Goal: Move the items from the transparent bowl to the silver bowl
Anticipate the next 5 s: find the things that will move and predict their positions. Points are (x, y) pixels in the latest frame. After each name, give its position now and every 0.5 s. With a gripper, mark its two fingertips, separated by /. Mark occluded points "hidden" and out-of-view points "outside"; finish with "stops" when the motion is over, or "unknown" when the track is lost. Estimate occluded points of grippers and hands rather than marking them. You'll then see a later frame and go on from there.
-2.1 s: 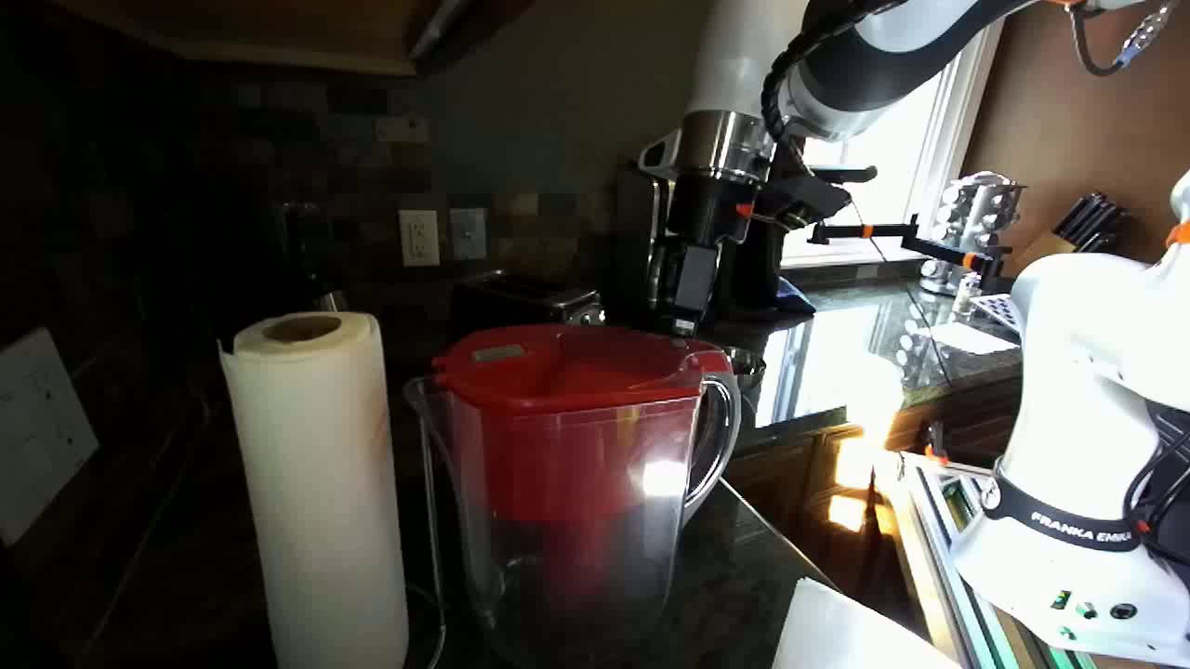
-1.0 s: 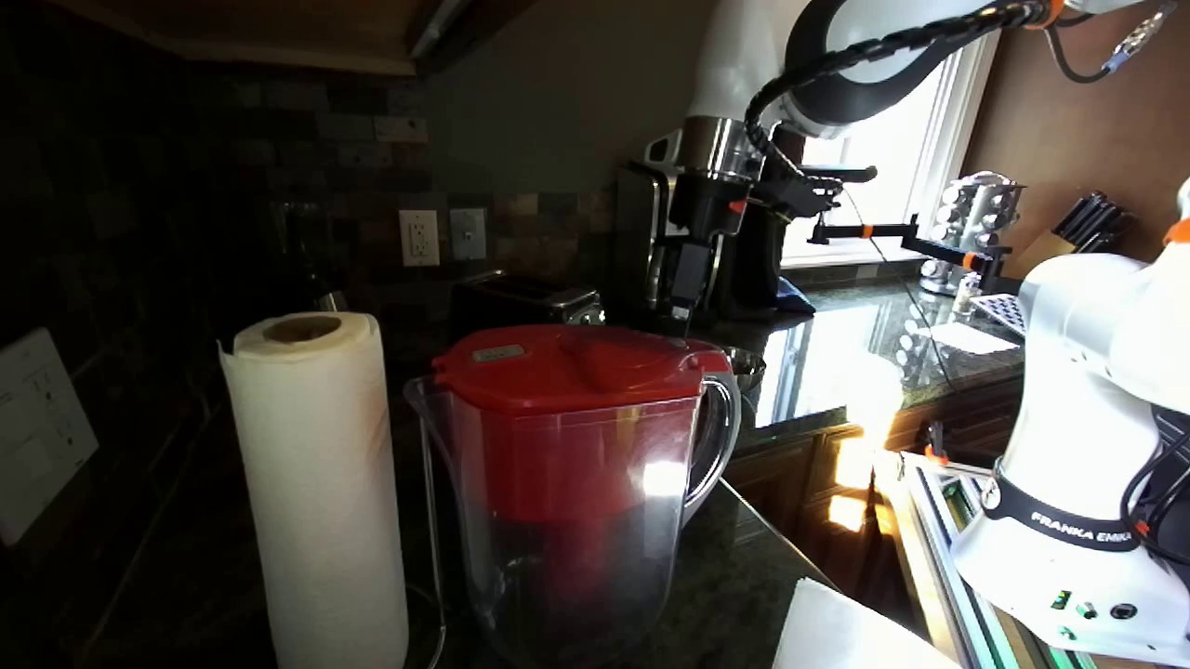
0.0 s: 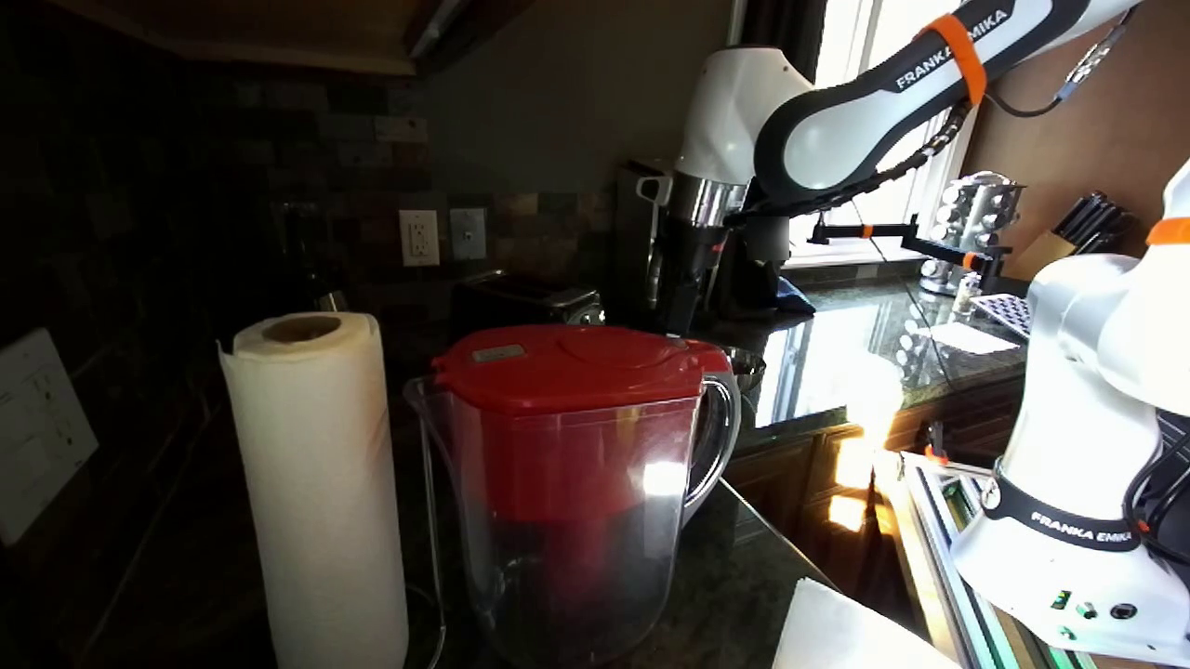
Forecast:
gripper: (666, 322)/(666, 351) (665, 338)/(663, 365) (657, 356)/(652, 383) (649, 365)/(643, 392) (649, 379)/(641, 404) (651, 383)/(643, 408) (652, 386)/(644, 409) (651, 388)/(643, 413) (644, 399)/(638, 418) stops

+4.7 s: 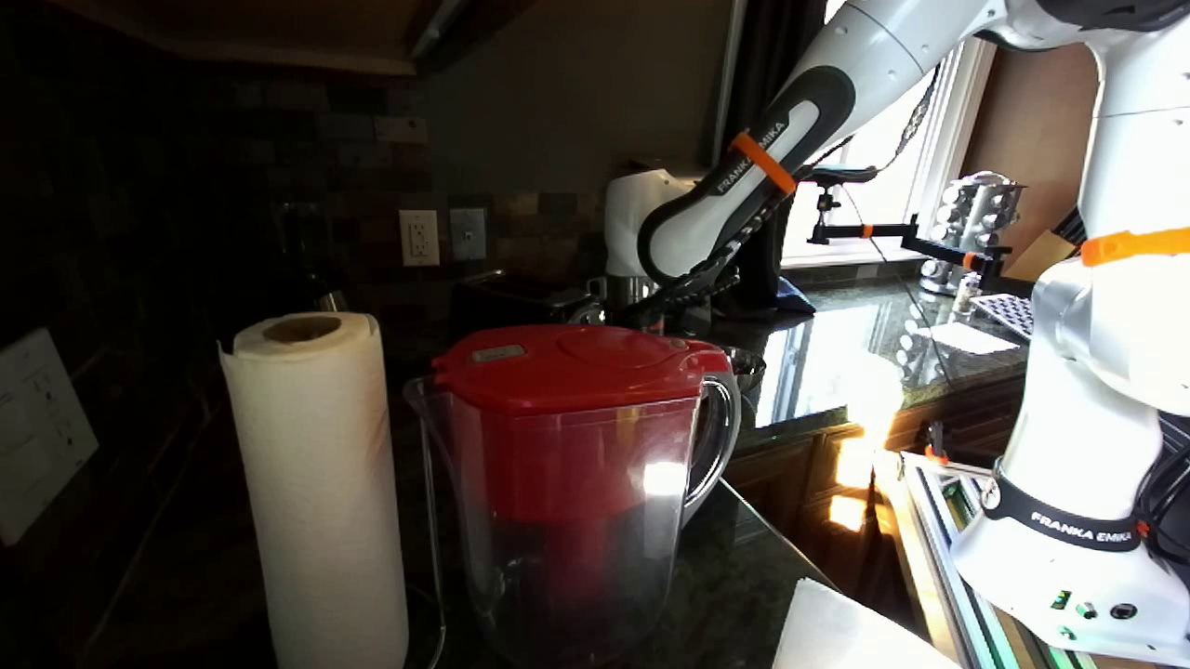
gripper: (640, 408)/(637, 419) (640, 411)/(638, 419) (637, 413)/(637, 416) (636, 413)/(635, 416) (632, 405)/(632, 407) (630, 381)/(630, 383) (654, 363)/(654, 365) (679, 338)/(678, 340) (713, 328)/(711, 331) (733, 332)/(731, 334) (755, 355)/(754, 358)

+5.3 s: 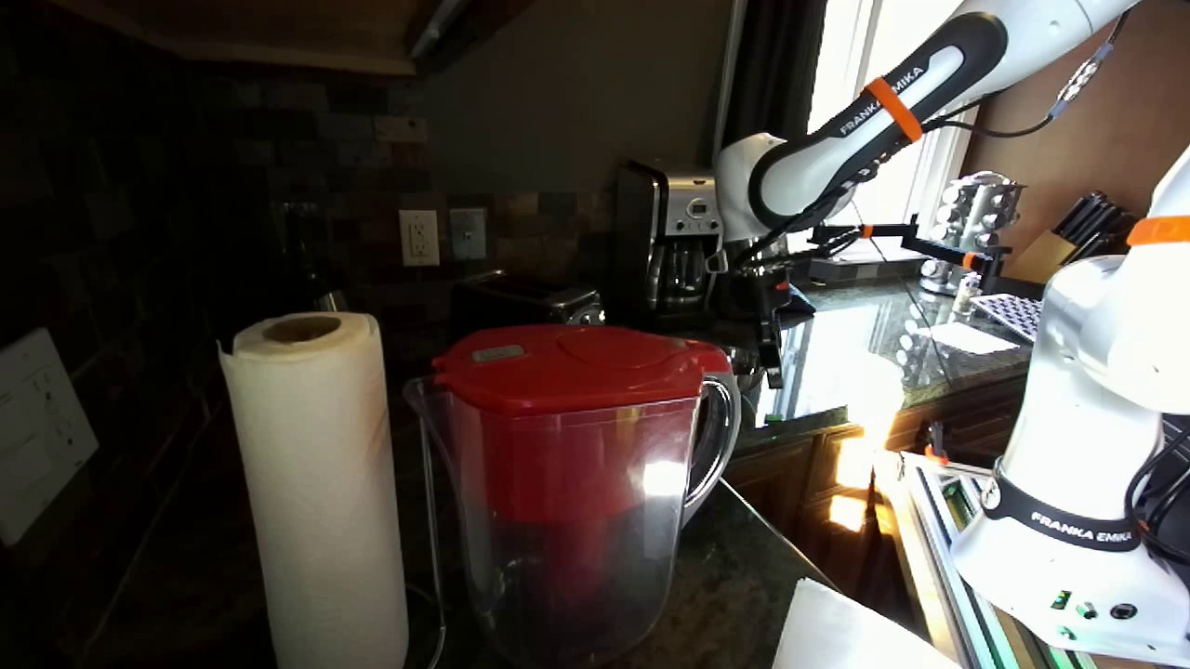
small green block: (773, 418) (773, 418) (773, 418) (773, 418) (773, 418) (773, 418) (773, 417) (773, 414) (769, 399) (766, 371) (763, 343)
gripper: (776, 384)/(776, 386) (791, 402)/(792, 412) (778, 402)/(779, 413) (781, 400)/(783, 412) (779, 403)/(781, 415) (780, 410)/(782, 418) (780, 412)/(780, 414) (778, 412)/(778, 414) (775, 401)/(775, 402) (775, 375)/(776, 377) (767, 343)/(767, 344)

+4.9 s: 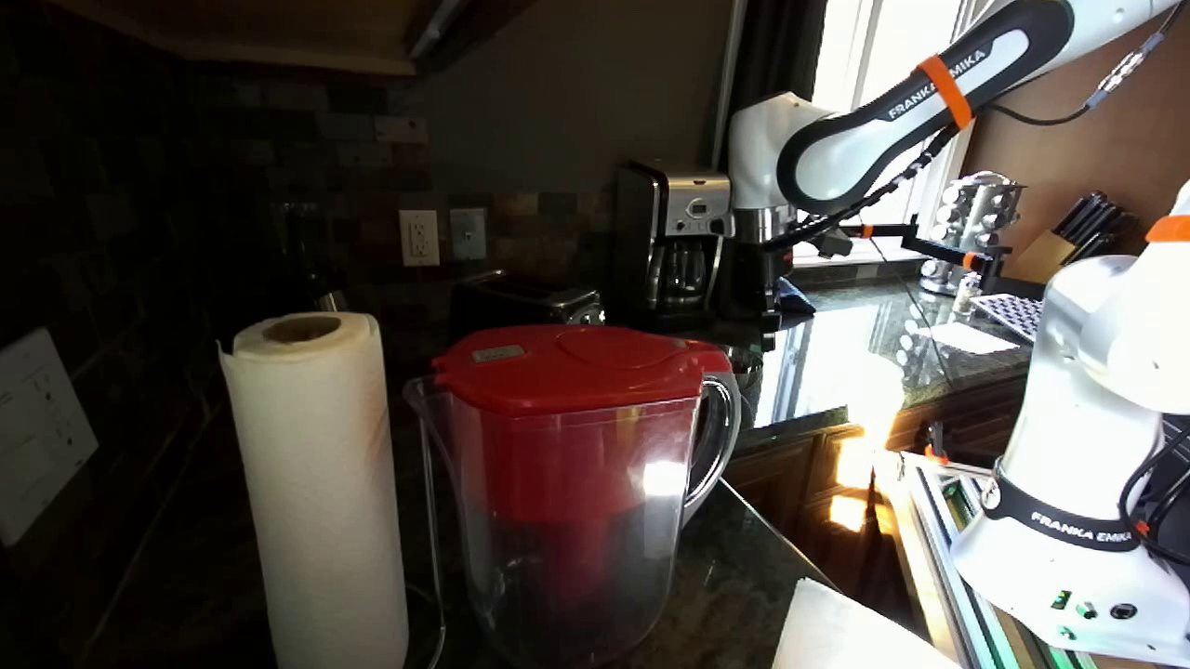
small green block: (764, 346) (753, 328) (744, 347) (734, 359) hidden hidden hidden hidden hidden hidden hidden
gripper: (769, 348)/(769, 349) (759, 326)/(759, 327) (749, 346)/(748, 347) (739, 348)/(736, 355) (735, 347)/(732, 353) (738, 343)/(733, 356) (740, 345)/(736, 357) (738, 343)/(734, 355) (714, 323)/(713, 337) (686, 332)/(684, 343) (673, 357)/(667, 366)

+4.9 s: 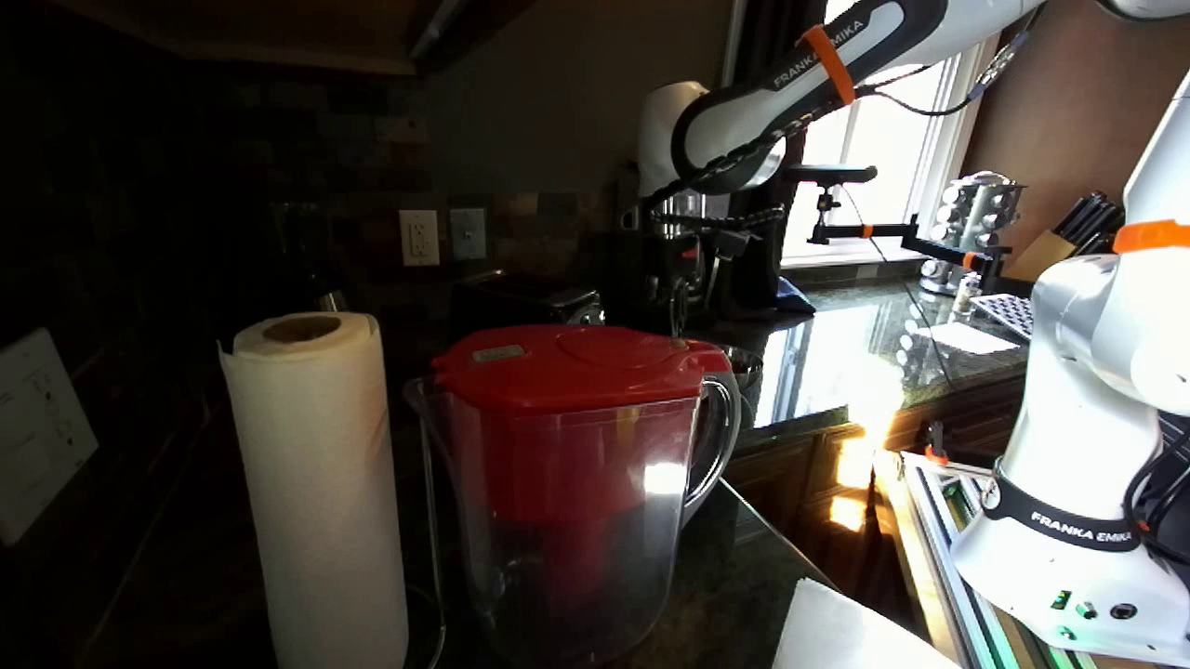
gripper: (675, 350)/(670, 360) (669, 369)/(658, 379) (665, 384)/(655, 392) (670, 396)/(659, 404) (673, 405)/(662, 413) (670, 408)/(656, 417) (665, 413)/(652, 422) (663, 418)/(652, 425) (656, 421)/(653, 423) stops

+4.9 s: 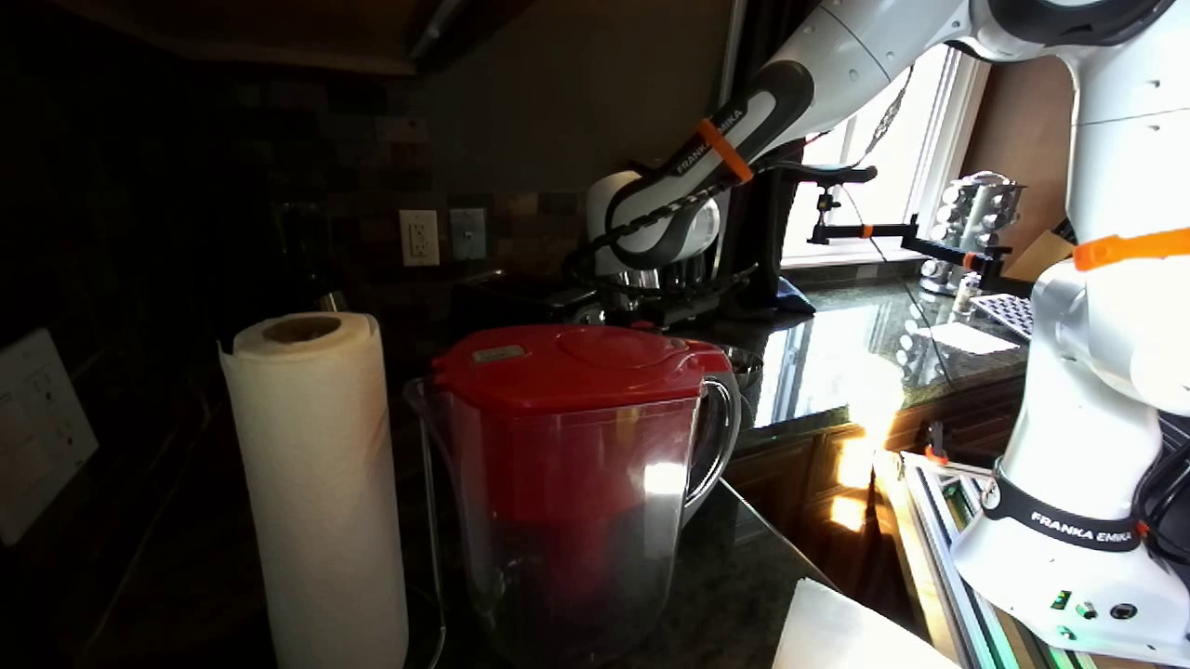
small red block: hidden hidden hidden (699, 325) (731, 320) (736, 340) hidden hidden hidden hidden hidden
gripper: (653, 419)/(651, 420) (644, 396)/(641, 398) (652, 346)/(650, 346) (699, 319)/(698, 319) (730, 314)/(730, 315) (734, 334)/(734, 335) (719, 362)/(718, 365) (718, 361)/(717, 377) (722, 345)/(721, 371) (728, 339)/(726, 364) (737, 349)/(732, 374)

